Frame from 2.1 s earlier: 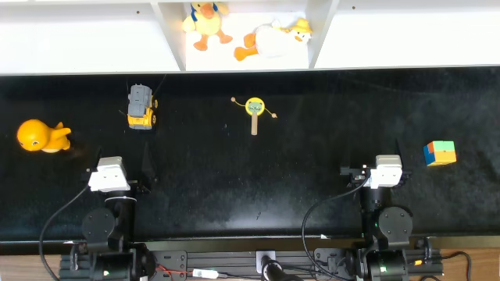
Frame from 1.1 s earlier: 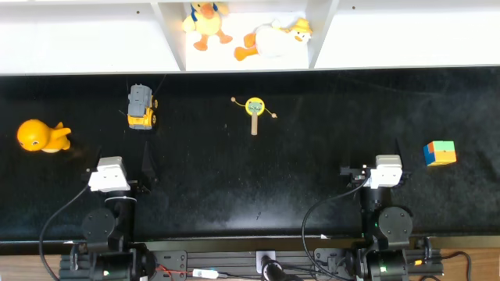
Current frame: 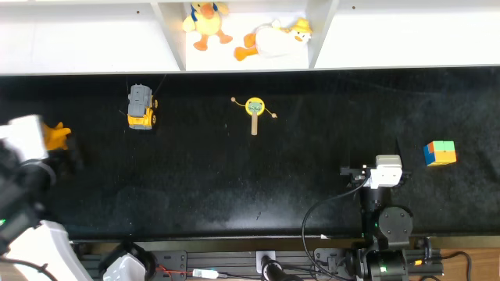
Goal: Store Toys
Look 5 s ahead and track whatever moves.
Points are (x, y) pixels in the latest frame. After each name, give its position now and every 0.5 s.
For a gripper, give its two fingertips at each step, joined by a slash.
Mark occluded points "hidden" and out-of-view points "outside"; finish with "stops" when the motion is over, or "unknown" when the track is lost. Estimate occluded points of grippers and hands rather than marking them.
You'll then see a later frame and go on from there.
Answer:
orange dinosaur toy: (43, 137) (43, 137) (43, 137) (42, 134) (28, 87) (38, 54) (42, 54) (44, 53) stops
robot's left gripper: (24, 150)/(69, 138) (0, 151)/(43, 137) (29, 136)/(49, 132) (32, 134)/(39, 132) (18, 91)/(24, 90) (27, 54)/(32, 53) (30, 53)/(37, 51) (35, 55)/(42, 53) (37, 48)/(45, 46) (26, 53)/(66, 43) (22, 60)/(64, 49)

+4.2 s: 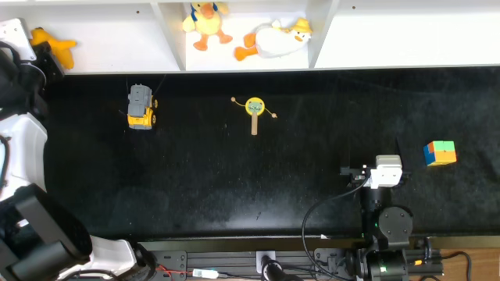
grey and yellow toy truck: (141, 107) (141, 107) (141, 107) (141, 107) (141, 107) (141, 107) (139, 134) (125, 84) (127, 41) (128, 39) (129, 37)
robot's left gripper: (38, 46)/(48, 44) (28, 57)/(68, 46) (19, 70)/(63, 59) (112, 123)/(151, 123) (119, 111)/(157, 111) (131, 113)/(150, 112) (128, 141)/(149, 140) (113, 90)/(136, 88) (115, 48)/(136, 47) (107, 66)/(145, 62) (92, 137)/(135, 130)

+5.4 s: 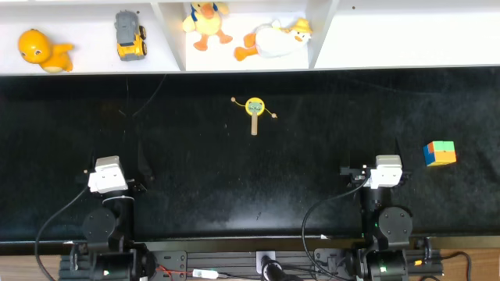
yellow rattle drum: (255, 112) (255, 112) (255, 112) (255, 112) (255, 112) hidden hidden hidden (370, 69) (347, 42) (339, 37)
robot's right gripper: (350, 140)/(395, 139) (350, 140)/(395, 139) (350, 140)/(395, 139) (313, 167)/(351, 159) (254, 139)/(291, 132) (244, 128)/(276, 125) (258, 125)/(262, 125) (324, 122)/(329, 123) (365, 80)/(370, 80) (347, 56)/(352, 55) (328, 58)/(362, 50)

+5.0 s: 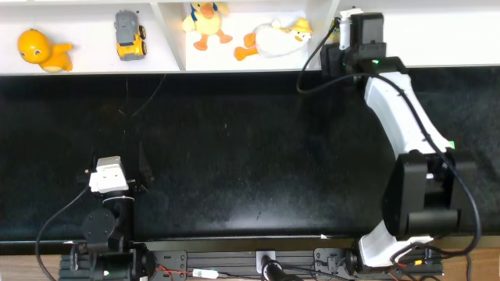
multicoloured puzzle cube: (440, 153) (440, 153) (440, 153) (440, 153) (440, 153) (440, 153) (439, 143) (440, 95) (437, 54) (425, 43) (420, 39)
robot's right gripper: (328, 58)/(362, 50) (345, 114)/(386, 108) (346, 130)/(387, 124) (400, 144)/(445, 140) (432, 161)/(475, 158) (426, 153)/(458, 154) (431, 152)/(450, 154) (435, 92)/(456, 94) (426, 46)/(446, 47) (411, 46)/(450, 50) (364, 96)/(407, 95)

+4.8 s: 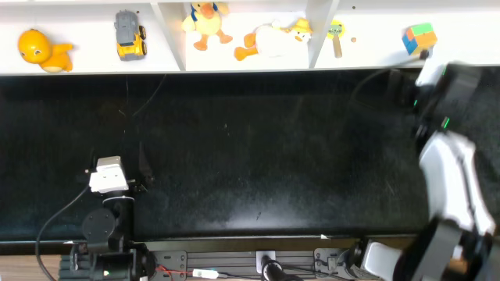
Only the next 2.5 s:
robot's right gripper: (393, 75)/(434, 78) (345, 121)/(388, 119) (345, 143)/(388, 140) (351, 140)/(397, 139) stops

